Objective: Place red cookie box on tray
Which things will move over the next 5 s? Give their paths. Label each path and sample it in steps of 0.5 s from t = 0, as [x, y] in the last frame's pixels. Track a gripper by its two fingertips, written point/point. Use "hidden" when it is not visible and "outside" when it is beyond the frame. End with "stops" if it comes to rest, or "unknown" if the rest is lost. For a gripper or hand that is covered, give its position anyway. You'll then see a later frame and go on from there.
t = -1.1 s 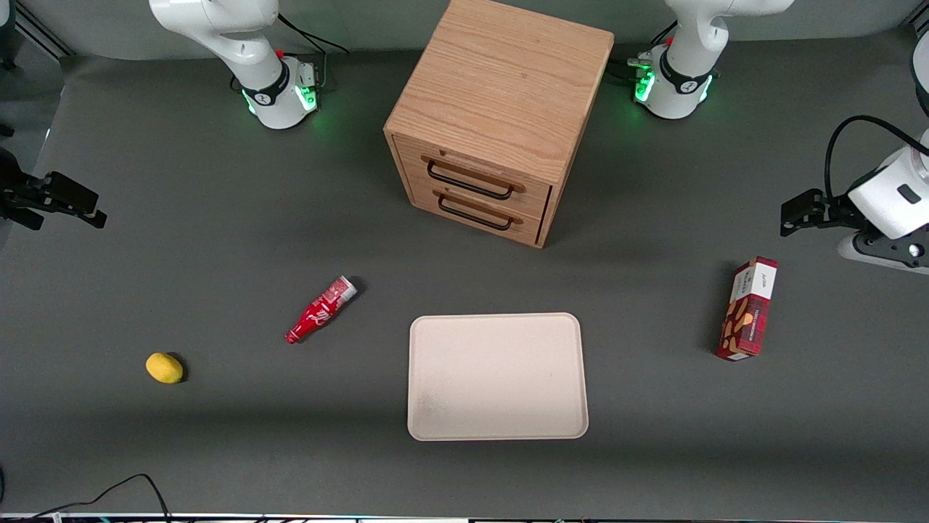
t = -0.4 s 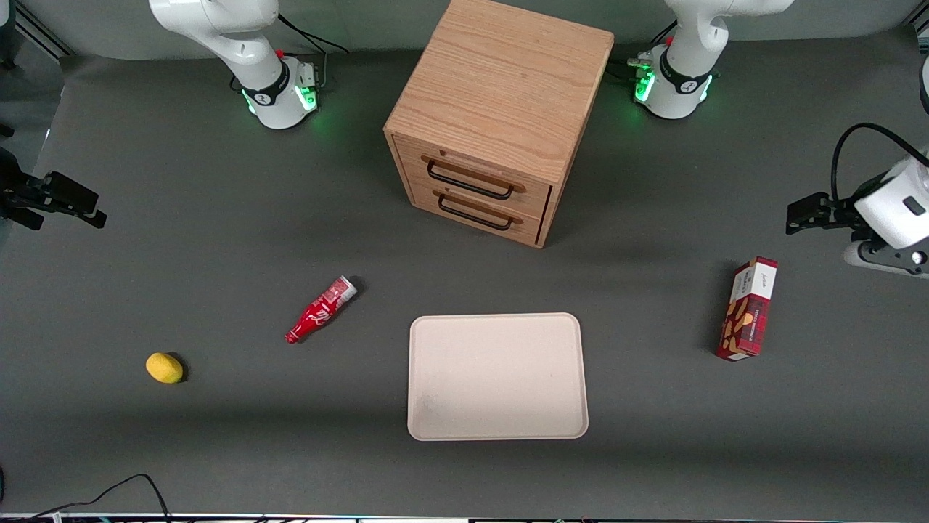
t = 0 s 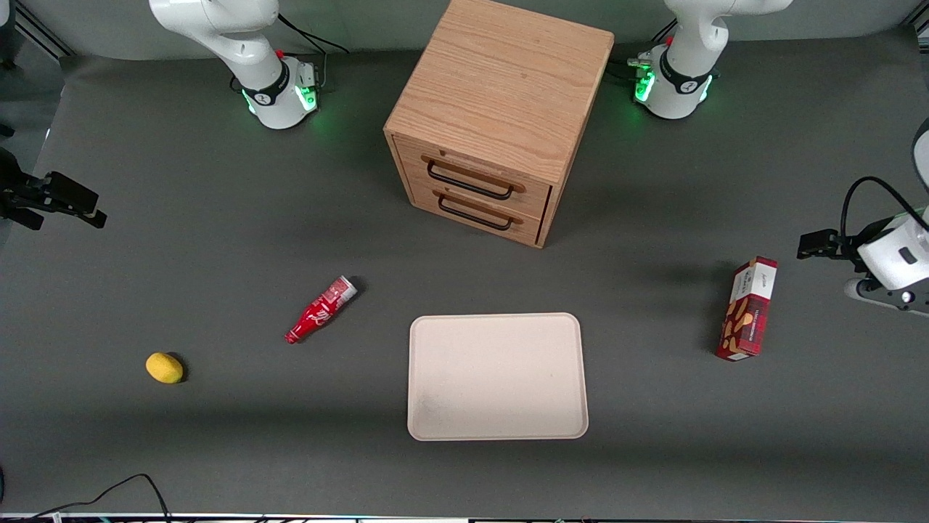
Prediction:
red cookie box: [746, 309] [746, 309] [746, 309] [746, 309] [746, 309] [748, 307] [752, 301] [780, 281] [783, 256] [680, 278] [568, 331]
gripper: [801, 254]/[854, 266] [774, 271]/[820, 287] [747, 299]/[791, 315] [732, 306]/[773, 322] [730, 305]/[768, 325] [738, 312]/[752, 320] [739, 312]/[753, 320] [774, 287]/[790, 296] [796, 252]/[815, 262] [660, 278]/[679, 284] [546, 343]/[564, 346]

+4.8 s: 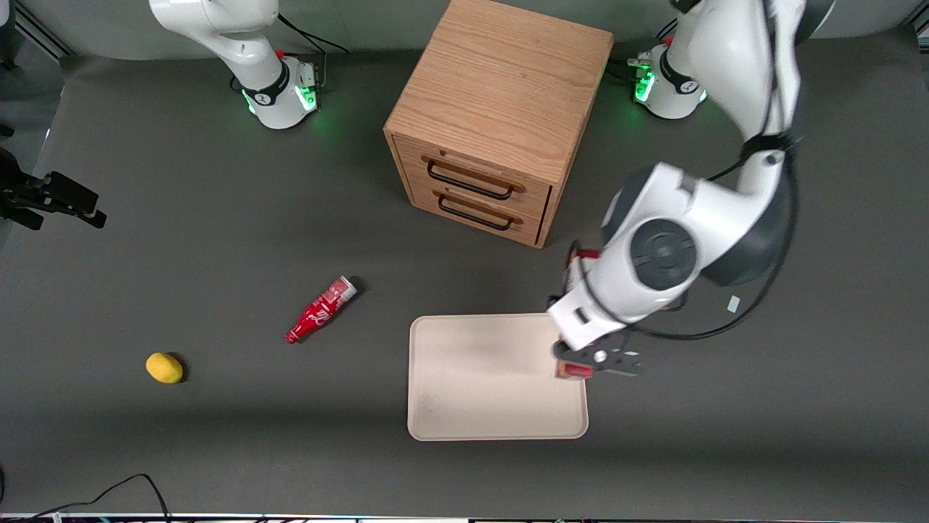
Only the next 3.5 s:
red cookie box: [579, 314] [552, 360] [553, 365] stops
gripper: [570, 322]/[588, 325] [545, 367]/[561, 370] [550, 373]/[565, 375] [546, 376]/[564, 379] [537, 372]/[580, 380] [601, 340]/[654, 349] [746, 278]/[806, 285] [824, 221]/[889, 228]

